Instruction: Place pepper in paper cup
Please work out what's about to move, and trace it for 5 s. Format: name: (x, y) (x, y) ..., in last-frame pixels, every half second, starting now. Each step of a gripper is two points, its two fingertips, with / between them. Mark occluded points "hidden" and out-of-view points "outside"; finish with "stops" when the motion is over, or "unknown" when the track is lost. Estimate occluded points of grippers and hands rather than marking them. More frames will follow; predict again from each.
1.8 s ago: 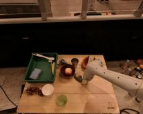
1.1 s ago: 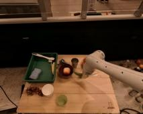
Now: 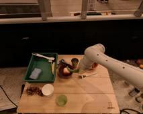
green pepper: (74, 71) (70, 73) (66, 74) (63, 76) (60, 78) (57, 80) (56, 82) (56, 82) (56, 83) stops
robot's right gripper: (79, 72)/(79, 71) (74, 73)/(73, 72) (71, 74)/(71, 73) (69, 76)/(68, 75) (66, 77)/(65, 76) (63, 80)/(62, 79) (60, 83)/(59, 82) (59, 85)/(58, 84) (58, 87)/(57, 86) stops

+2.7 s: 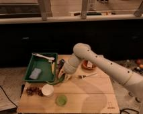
green pepper: (56, 82) (56, 82) (56, 83) (56, 83) (56, 84) (56, 84) (56, 85) (56, 85) (56, 86) (56, 86) (52, 88)
robot's right gripper: (61, 81)/(60, 80) (59, 84)/(58, 83) (59, 86)/(58, 85) (58, 87)/(57, 86) (57, 87)/(56, 87) (57, 88)/(56, 87) (58, 88)/(57, 87) (58, 88)/(57, 86) (59, 87)/(57, 86) (58, 87)/(58, 86) (55, 88)/(54, 87)

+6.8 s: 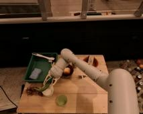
green pepper: (44, 88) (45, 86) (44, 89) (39, 99) (34, 105) stops
robot's right gripper: (46, 88)/(45, 88) (48, 89)/(43, 85) (53, 91)/(40, 82) (54, 91)/(39, 81) (54, 91)/(40, 81) (55, 90)/(40, 79) stops

